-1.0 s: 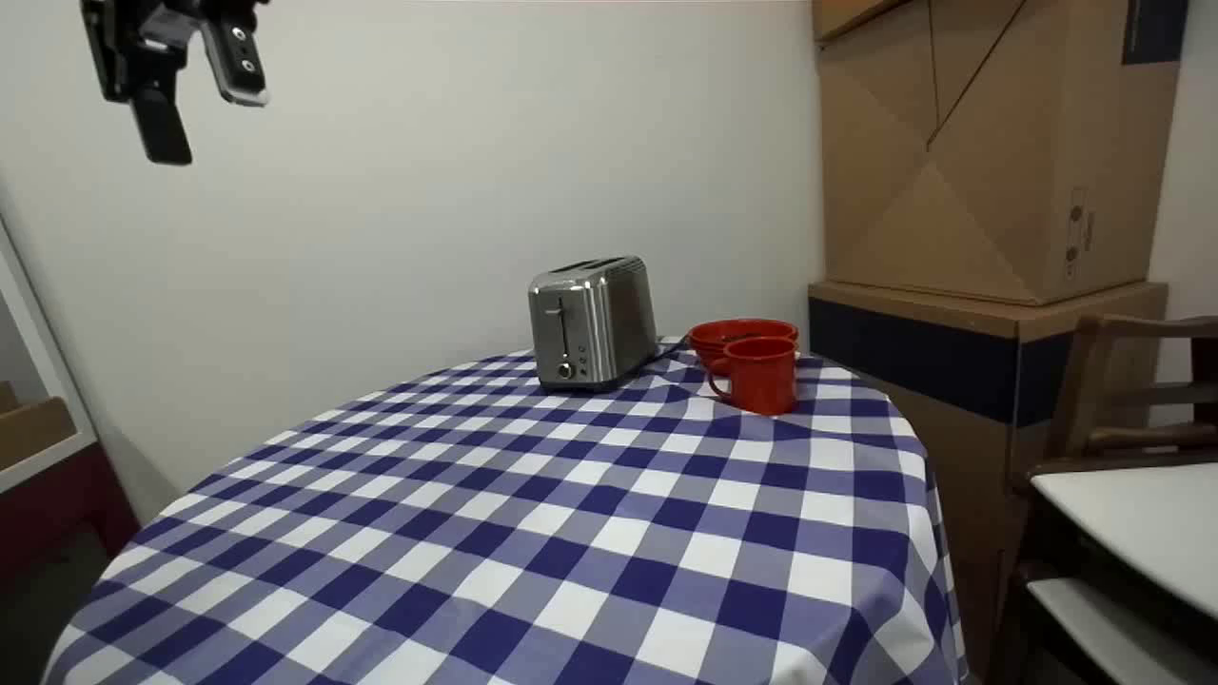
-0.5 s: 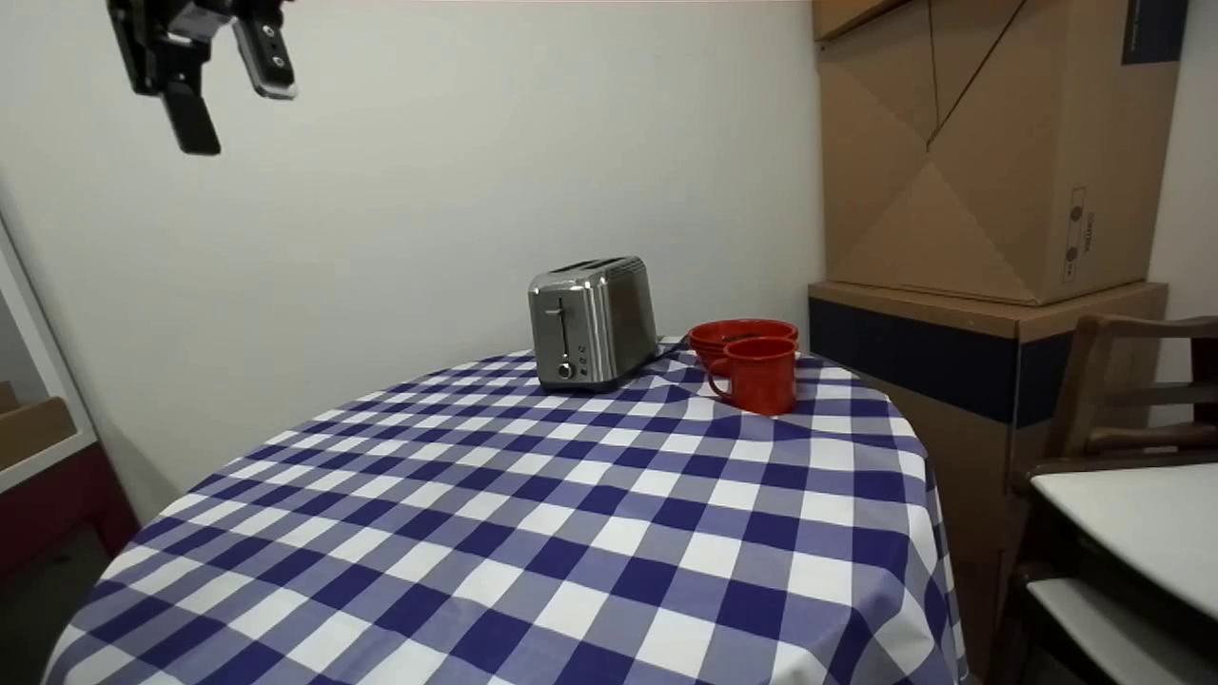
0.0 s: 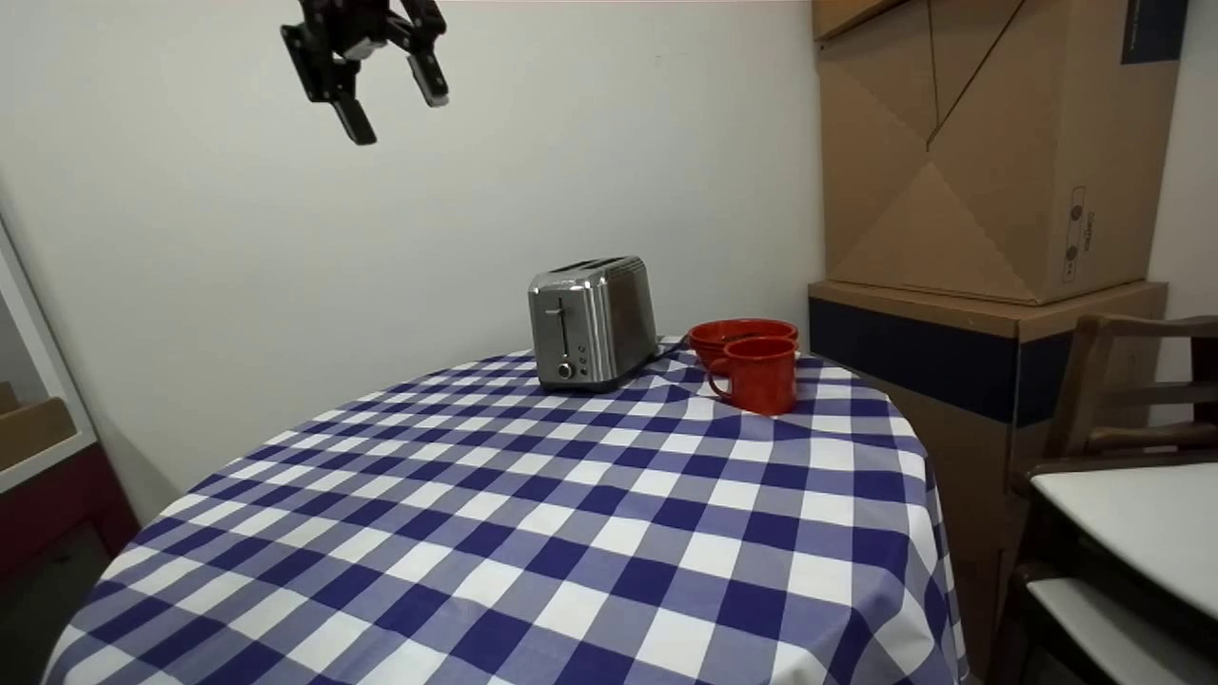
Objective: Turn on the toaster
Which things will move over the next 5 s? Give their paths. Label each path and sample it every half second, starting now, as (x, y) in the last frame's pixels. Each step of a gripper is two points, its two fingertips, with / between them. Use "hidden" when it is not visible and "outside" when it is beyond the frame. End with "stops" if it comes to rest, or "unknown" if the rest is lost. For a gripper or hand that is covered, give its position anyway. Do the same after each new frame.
black toaster lever: (556, 310) (556, 310) (556, 310) (556, 312) (557, 314) (558, 317) (560, 334) (563, 351) stops
gripper: (438, 106)/(373, 143) (517, 147)/(468, 169) (529, 206)/(515, 211) (553, 254)/(553, 254) (561, 280)/(560, 280) (564, 312)/(563, 313) (566, 327)/(565, 328) (568, 349)/(567, 350) (563, 349)/(562, 349) (540, 300)/(534, 302) (514, 253)/(480, 264)

